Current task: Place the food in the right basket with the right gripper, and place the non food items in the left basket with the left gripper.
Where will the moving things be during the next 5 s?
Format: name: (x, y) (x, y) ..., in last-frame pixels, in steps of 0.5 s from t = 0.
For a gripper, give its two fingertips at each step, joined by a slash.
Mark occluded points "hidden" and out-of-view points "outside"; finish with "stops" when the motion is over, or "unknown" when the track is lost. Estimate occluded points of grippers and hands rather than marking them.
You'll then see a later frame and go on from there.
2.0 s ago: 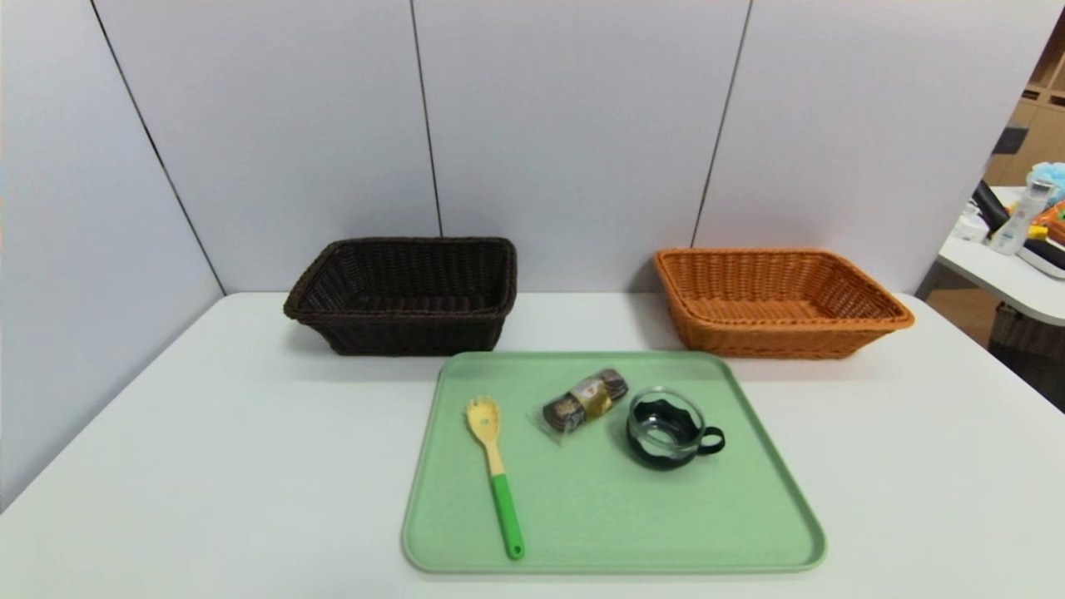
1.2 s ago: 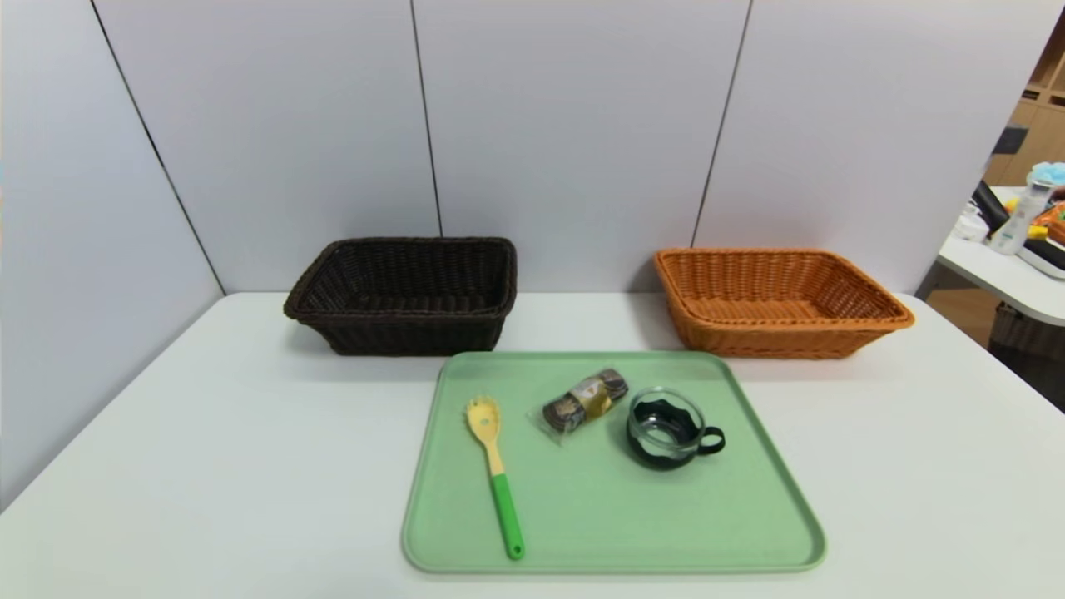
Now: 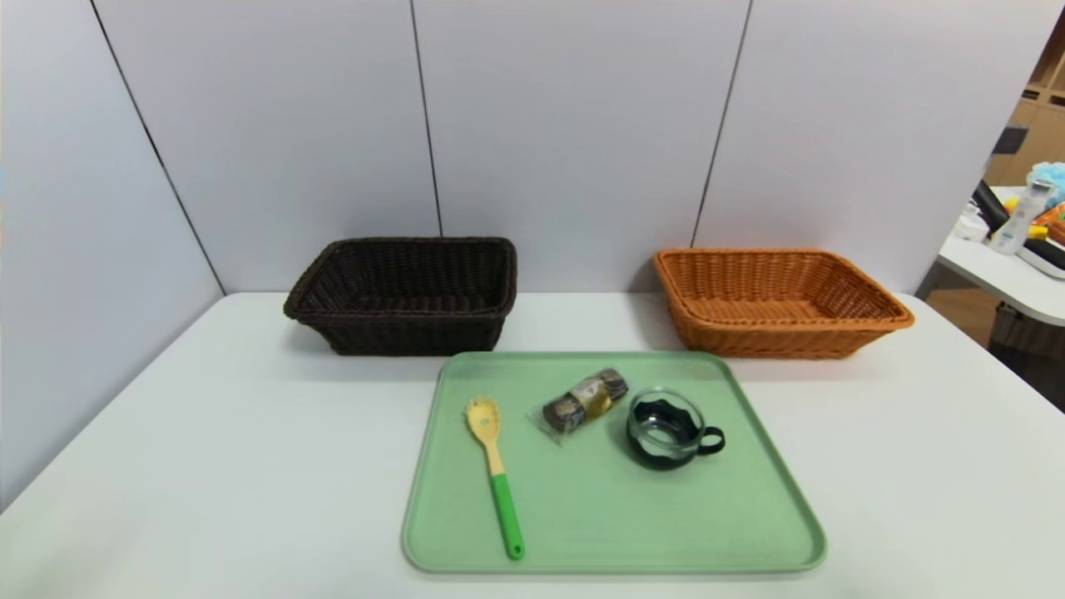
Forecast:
glass cup with black handle: (671, 429) (671, 429) (671, 429) (671, 429) (671, 429) (671, 429) (671, 429) (673, 429) (686, 429) stops
robot's left gripper: outside outside/(102, 258) (40, 265)/(161, 277) (50, 291)/(168, 303) (40, 303)/(160, 317) (32, 318)/(154, 333) (34, 322)/(155, 338) stops
robot's right gripper: outside (1009, 14)/outside (691, 106)/(779, 154) (596, 252)/(685, 300) (566, 290)/(652, 339) (542, 321)/(623, 377) (537, 350)/(610, 407) (551, 360)/(619, 418) (555, 371)/(620, 426) (554, 377)/(618, 431) (558, 384)/(614, 429)

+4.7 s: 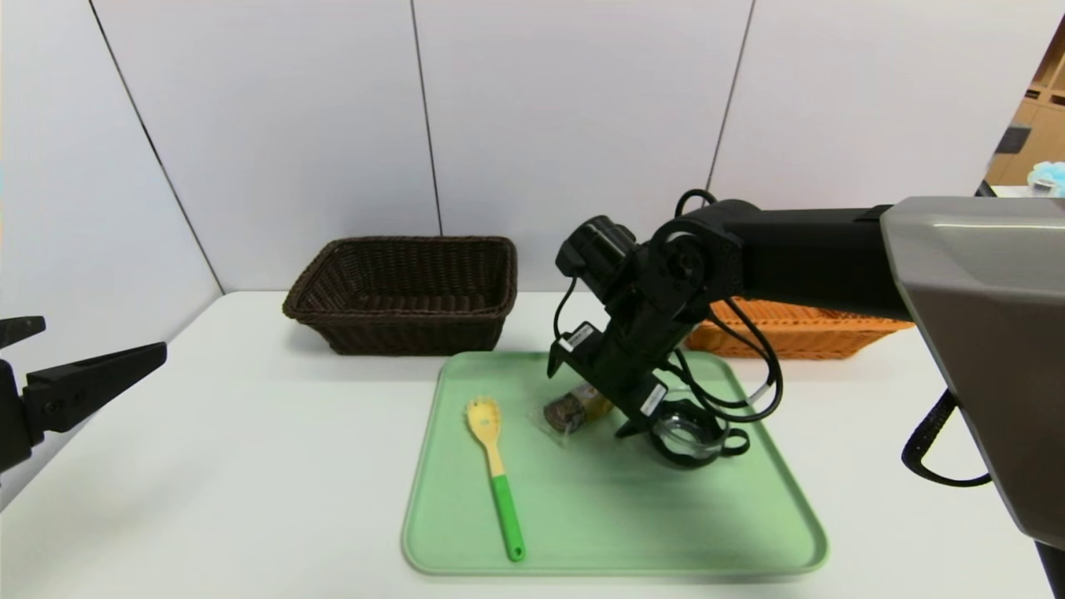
wrapped chocolate pack: (586, 403) (584, 404) (580, 395) (575, 386) (582, 365) (683, 276) (762, 240) (782, 251) (769, 275) (765, 292) (760, 301)
robot's left gripper: (40, 324)/(159, 343) (38, 323)/(157, 341) (40, 324)/(159, 343) (40, 328)/(159, 347) (34, 327)/(154, 346) (32, 330)/(152, 350) (35, 333)/(155, 353) (33, 337)/(153, 357) (34, 350)/(154, 371) stops
robot's right gripper: (554, 378)/(618, 432) (566, 393)/(602, 422) (583, 404)/(589, 408) (578, 393)/(586, 396) (589, 354)/(597, 357) (689, 258)/(697, 261) (787, 220)/(794, 223) (786, 250)/(793, 253) (771, 275)/(777, 278) (771, 285)/(777, 288) (761, 275)/(797, 296)

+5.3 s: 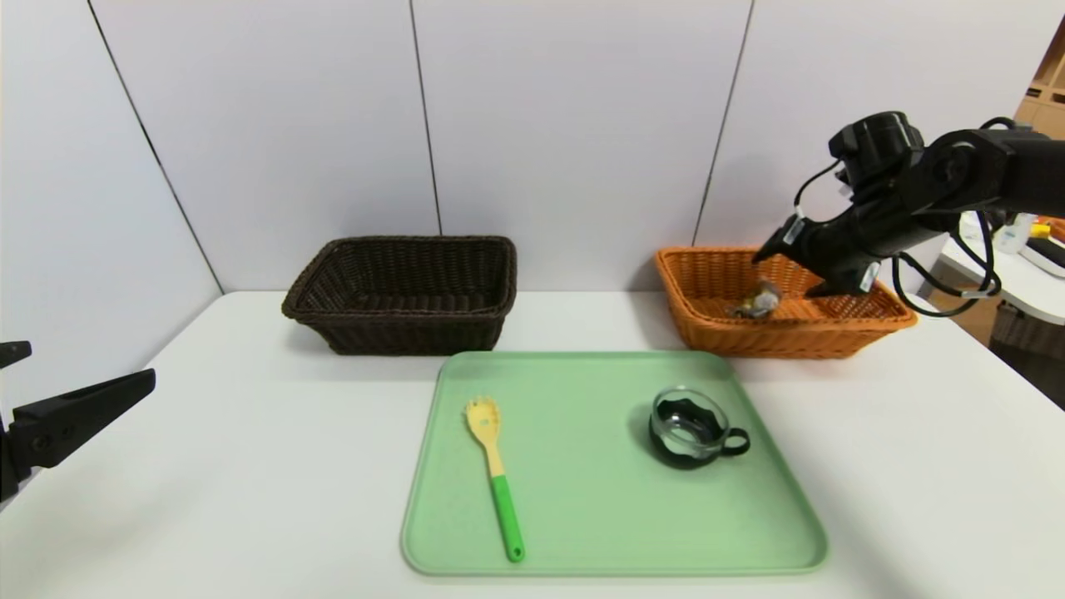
robot's left gripper: (28, 350)/(150, 370) (32, 356)/(152, 376) (25, 351)/(147, 374) (44, 366)/(162, 391) (38, 369)/(157, 394) (34, 379)/(154, 405) (32, 378)/(152, 404) (50, 369)/(167, 396) (46, 379)/(163, 407) stops
robot's right gripper: (760, 260)/(808, 289) (782, 219)/(856, 237) (782, 220)/(870, 227) (780, 278)/(877, 271) (708, 337)/(808, 340) (646, 395)/(741, 390) (620, 410)/(713, 404) (619, 411)/(712, 404) (608, 425)/(697, 419) (605, 435)/(691, 432) (606, 438)/(692, 434)

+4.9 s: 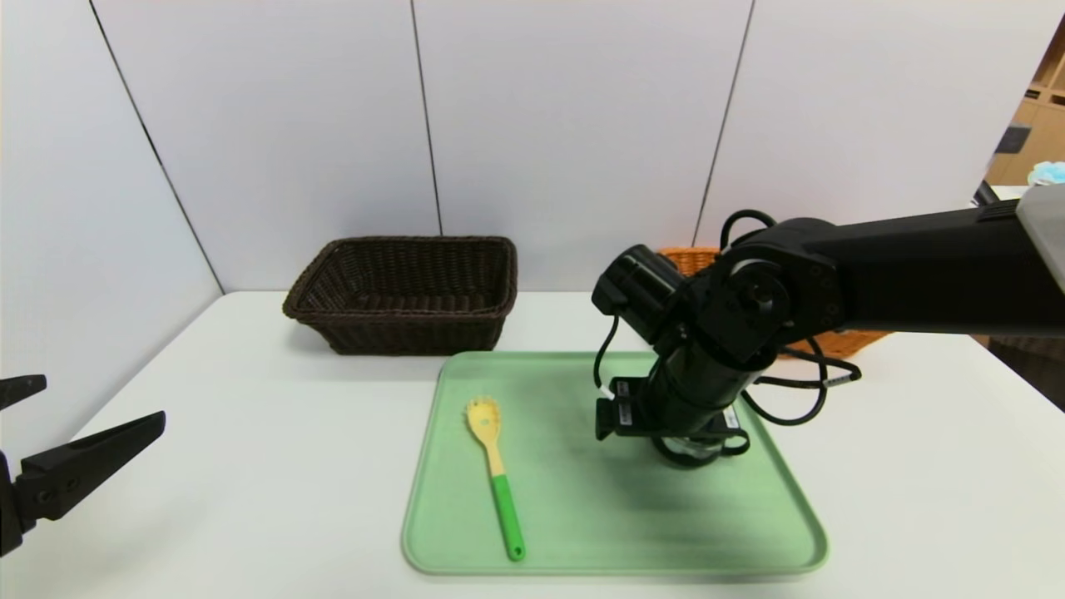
glass cup with black handle: (692, 429) (692, 429) (690, 431) (684, 436) (682, 429) (667, 383) (594, 282) (511, 241) (469, 245) (453, 280) hidden
robot's left gripper: (44, 383)/(161, 412) (46, 388)/(162, 416) (44, 383)/(161, 412) (40, 380)/(157, 409) (35, 380)/(153, 410) (33, 385)/(151, 414) (26, 397)/(146, 427) (10, 436)/(130, 471) outside/(100, 505) outside/(97, 503) outside/(101, 513)
robot's right gripper: (606, 437)/(692, 434) (607, 438)/(692, 435) (625, 435)/(665, 433) (640, 432)/(644, 432) (639, 424)/(644, 424) (629, 374)/(633, 374) (548, 256)/(553, 257) (468, 206)/(472, 208) (430, 214)/(434, 215) (421, 261)/(424, 262) (436, 258)/(439, 258)

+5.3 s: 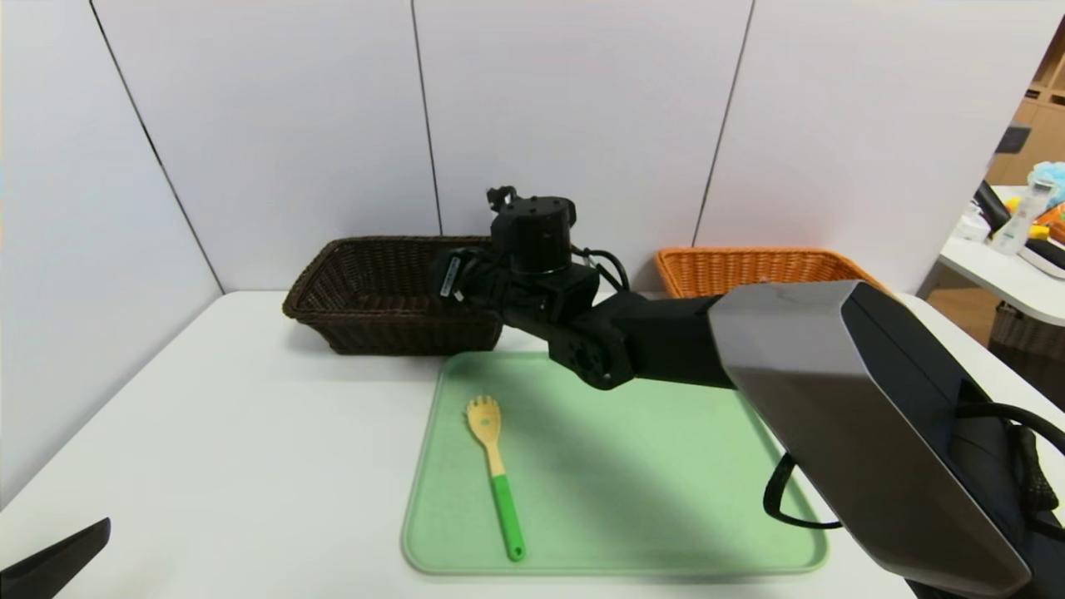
robot's left gripper: outside/(101, 518) outside/(102, 518) outside/(103, 507) outside/(115, 398) (144, 302)/(253, 335) (258, 290)/(356, 307) (247, 306)/(347, 319) (185, 344)/(296, 358) (82, 377)/(209, 380) (141, 383)/(255, 400) (296, 357)/(397, 379)
robot's right gripper: (437, 262)/(441, 263) (424, 260)/(458, 266) (424, 243)/(482, 247) (494, 194)/(571, 186) (646, 227)/(734, 214) (799, 302)/(905, 288) (901, 332)/(1023, 330) (941, 409)/outside (952, 411)/outside (979, 446)/outside (977, 445)/outside

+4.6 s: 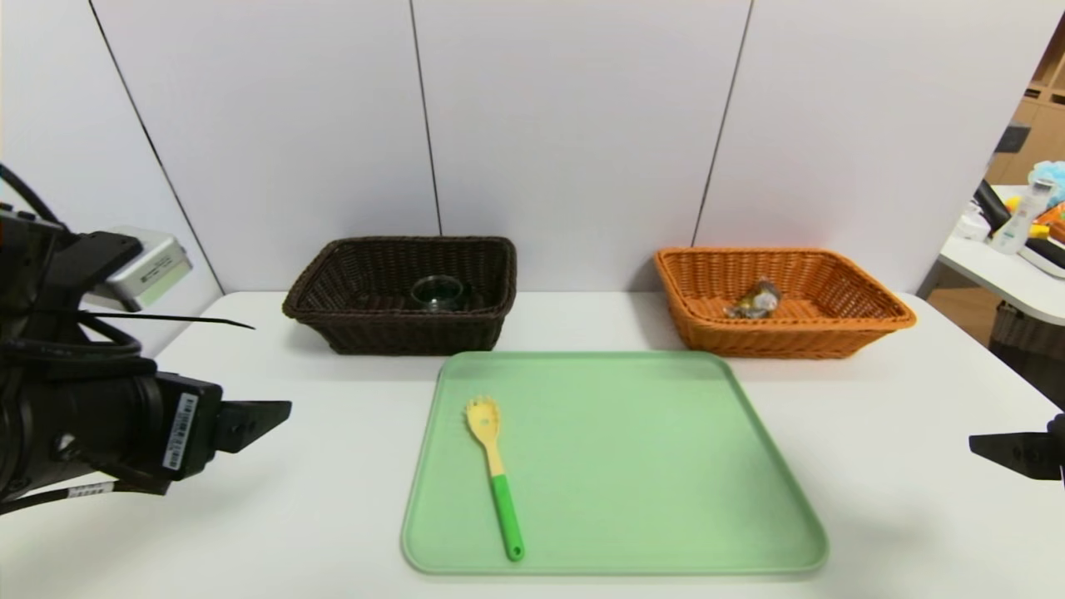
robot's left gripper: (176, 376)/(284, 400) (320, 355)/(422, 373) (390, 400)/(490, 418) (412, 417)/(510, 433) (443, 419)/(536, 424) (451, 441)/(543, 439) (453, 446)/(542, 435) (450, 449)/(536, 437) (455, 450)/(525, 439) (489, 446)/(492, 445) (489, 443)/(493, 443)
robot's right gripper: (980, 447)/outside (977, 445)/outside (974, 455)/outside (971, 460)/outside stops

